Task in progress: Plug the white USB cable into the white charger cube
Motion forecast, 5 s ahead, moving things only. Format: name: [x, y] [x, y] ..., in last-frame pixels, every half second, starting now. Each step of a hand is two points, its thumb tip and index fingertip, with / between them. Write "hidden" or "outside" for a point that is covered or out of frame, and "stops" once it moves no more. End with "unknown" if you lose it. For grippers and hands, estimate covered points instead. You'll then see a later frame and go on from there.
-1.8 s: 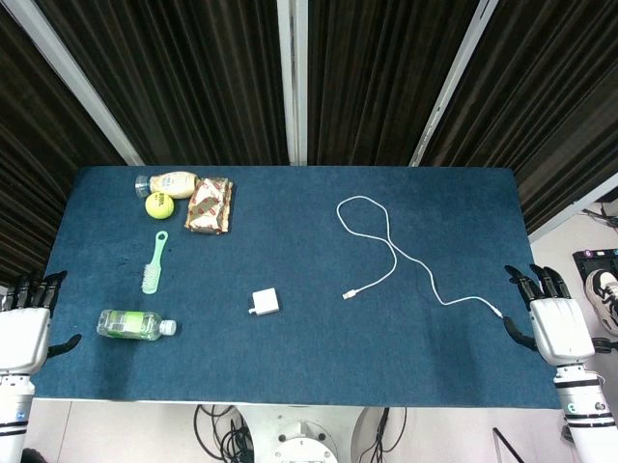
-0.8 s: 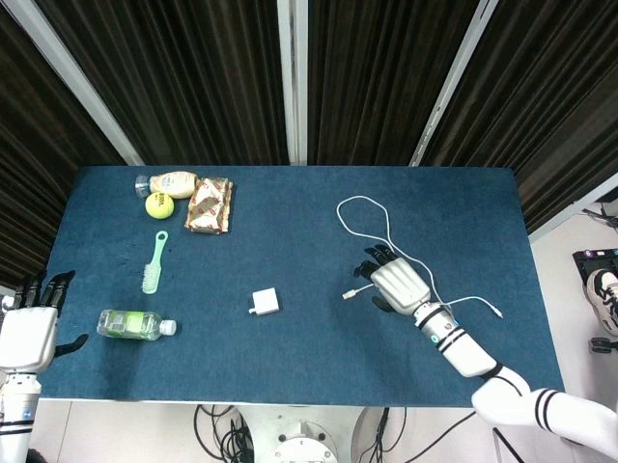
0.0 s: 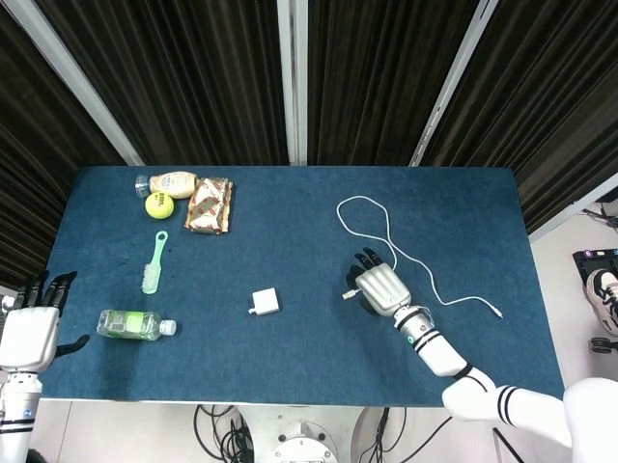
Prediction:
left robot hand: [89, 336]/[76, 272] [89, 337]/[76, 273] [89, 338]/[76, 274] [92, 334]/[83, 270] [128, 323]/[137, 261] [189, 315]/[210, 261] [244, 318]/[269, 271] [256, 312]/[277, 267] [259, 314]/[278, 276] [264, 311]/[278, 277] [268, 306]/[276, 274]
right robot hand: [358, 297]/[348, 283] [356, 297]/[347, 284] [354, 296]/[346, 286] [356, 293]/[349, 283] [362, 289]/[356, 278] [375, 276]/[370, 266] [391, 266]/[387, 256] [396, 267]/[392, 257] [396, 268]/[392, 258] [388, 271]/[384, 261] [372, 275]/[368, 265]

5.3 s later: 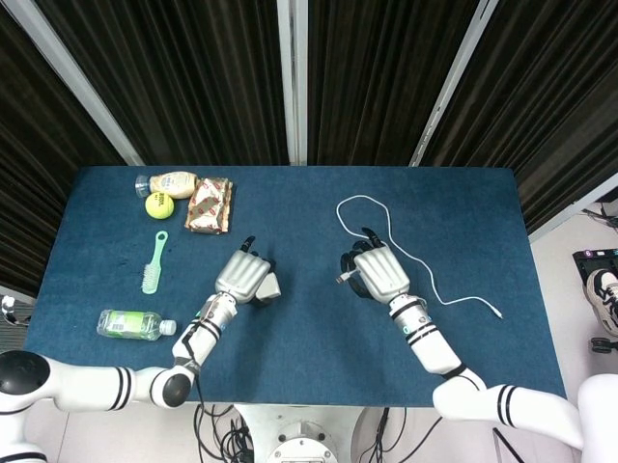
white charger cube: [267, 287] [266, 280] [274, 275] [283, 274] [285, 274] stops
left robot hand: [268, 301]/[273, 267] [265, 295]/[274, 259] [274, 291]/[285, 255] [282, 290]/[293, 256] [284, 290]/[296, 257] [286, 290]/[299, 257] stops
right robot hand: [349, 278]/[344, 267] [321, 280]/[316, 268] [311, 272]/[307, 260] [309, 271]/[304, 258] [309, 271]/[303, 258] [309, 271]/[303, 259] [309, 273]/[303, 260] [307, 275]/[301, 263] [308, 276]/[302, 263] [311, 276]/[305, 263] [314, 277]/[308, 263]

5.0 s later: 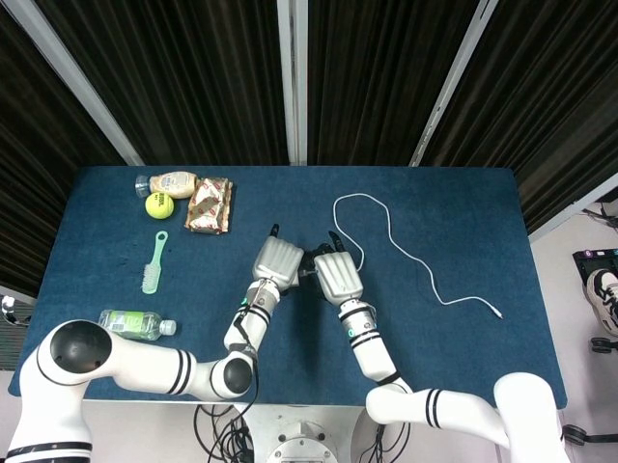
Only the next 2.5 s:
white charger cube: [289, 276] [289, 277] [289, 277] [287, 278] [276, 276] [277, 276]
left robot hand: [289, 290]/[302, 258] [289, 291]/[303, 259] [289, 291]/[303, 260] [287, 292]/[302, 260] [268, 293]/[287, 246] [199, 267]/[200, 212]
right robot hand: [314, 277]/[308, 263] [319, 279]/[311, 263] [314, 278]/[307, 264] [313, 280]/[307, 265] [346, 281]/[336, 244] [407, 271]/[401, 228]

